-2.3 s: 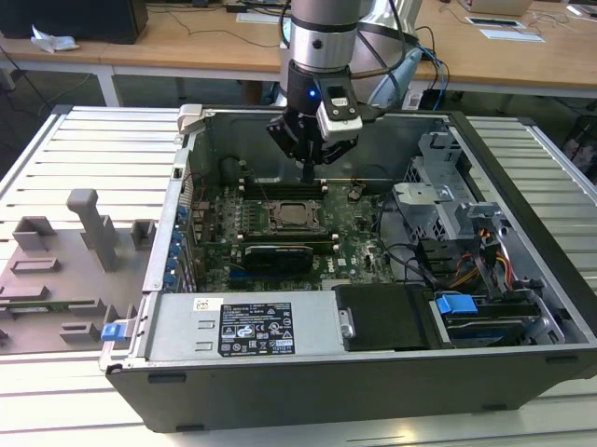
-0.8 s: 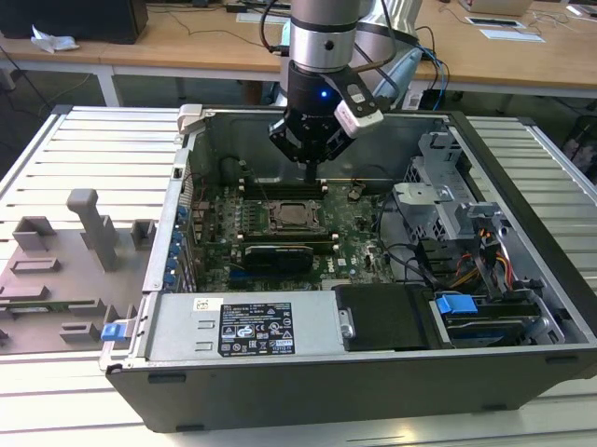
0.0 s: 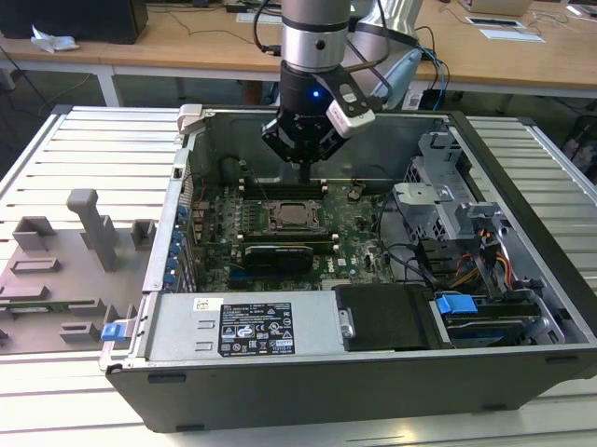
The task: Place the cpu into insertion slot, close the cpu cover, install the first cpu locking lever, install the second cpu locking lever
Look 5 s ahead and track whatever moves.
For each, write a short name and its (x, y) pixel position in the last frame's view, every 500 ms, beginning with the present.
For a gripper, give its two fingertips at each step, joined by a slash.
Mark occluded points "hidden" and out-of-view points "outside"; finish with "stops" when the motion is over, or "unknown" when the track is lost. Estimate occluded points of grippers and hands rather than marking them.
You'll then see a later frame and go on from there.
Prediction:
gripper: (303, 181)/(302, 182) (292, 182)/(292, 182) (286, 182)/(285, 182) (278, 182)/(278, 182) (267, 181)/(266, 181) (259, 180)/(258, 180) (256, 182)/(256, 182) (248, 183)/(248, 183) (247, 182)/(246, 182) (247, 179)/(246, 179) (250, 177)/(249, 177)

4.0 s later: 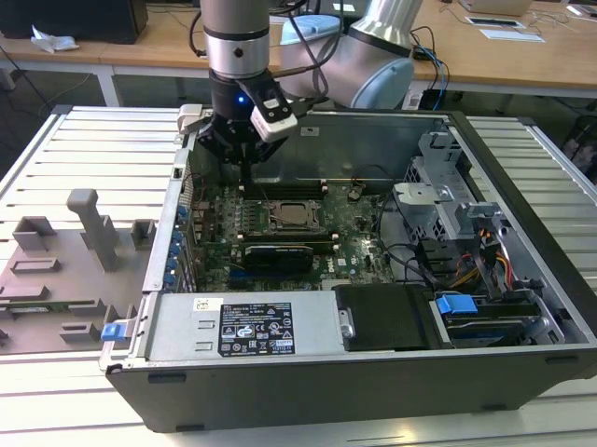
metal CPU locking lever: (261, 188) (263, 188) (265, 187) (267, 186) (279, 189) (288, 193) stops
gripper: (247, 182)/(246, 182) (247, 179)/(246, 179) (250, 177)/(249, 177) (261, 177)/(261, 177) (269, 177)/(269, 177) (281, 177)/(280, 177) (291, 177)/(291, 177) stops

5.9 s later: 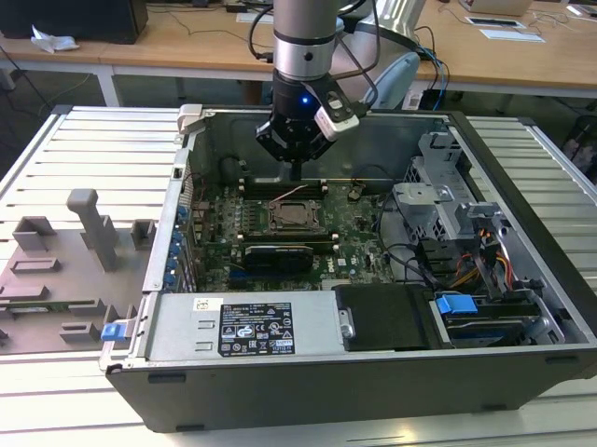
gripper: (296, 179)/(295, 179) (296, 180)/(296, 180) (297, 181)/(296, 181) (296, 183)/(296, 183) (290, 187)/(289, 187) (289, 190)/(288, 190) (288, 193)/(288, 193) stops

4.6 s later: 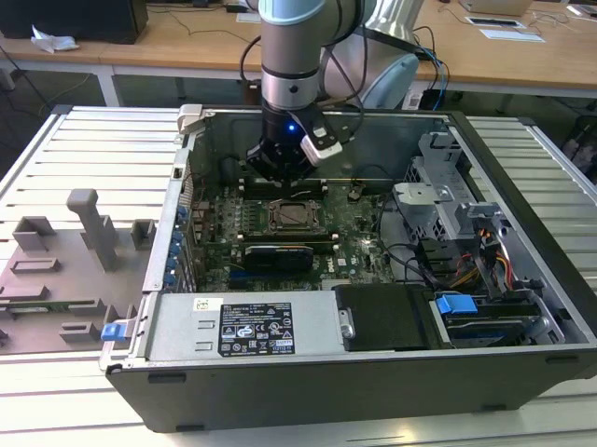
gripper: (285, 197)/(285, 197) (286, 195)/(286, 195) (294, 196)/(293, 196) (296, 198)/(296, 198) (299, 199)/(299, 199) (299, 200)/(299, 200) (300, 195)/(299, 195) (300, 201)/(299, 201) (300, 211)/(300, 211) stops

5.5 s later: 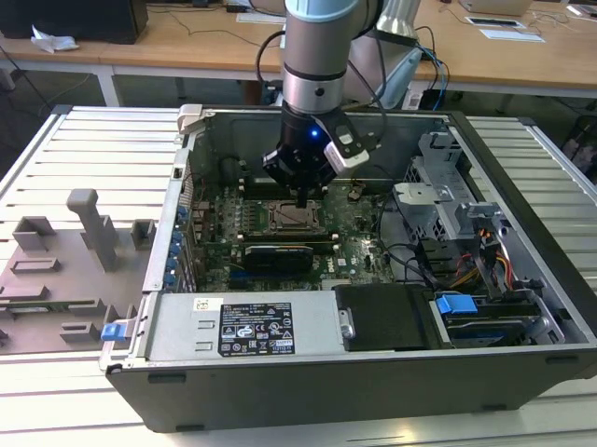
gripper: (301, 205)/(301, 205) (301, 203)/(301, 203) (302, 201)/(301, 201) (302, 198)/(302, 198) (302, 195)/(302, 195) (303, 192)/(302, 192) (303, 183)/(303, 183) (304, 181)/(303, 181) (304, 181)/(303, 181) (304, 182)/(303, 182) (305, 188)/(304, 188)

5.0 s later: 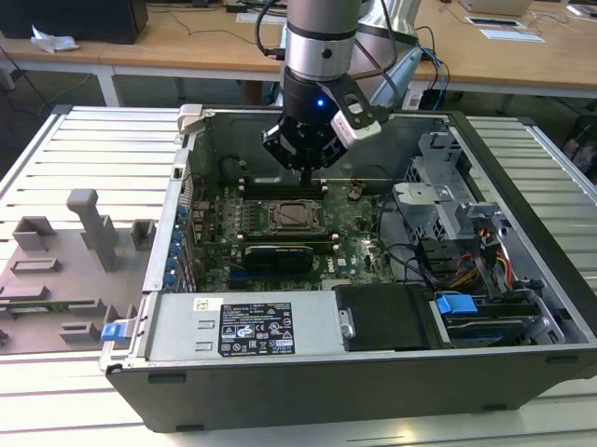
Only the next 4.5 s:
gripper: (305, 188)/(304, 188) (305, 196)/(305, 196) (303, 204)/(303, 204) (298, 205)/(297, 205) (294, 215)/(294, 215) (289, 220)/(289, 220) (278, 226)/(278, 226) (274, 232)/(274, 232) (269, 230)/(268, 230) (267, 227)/(267, 227)

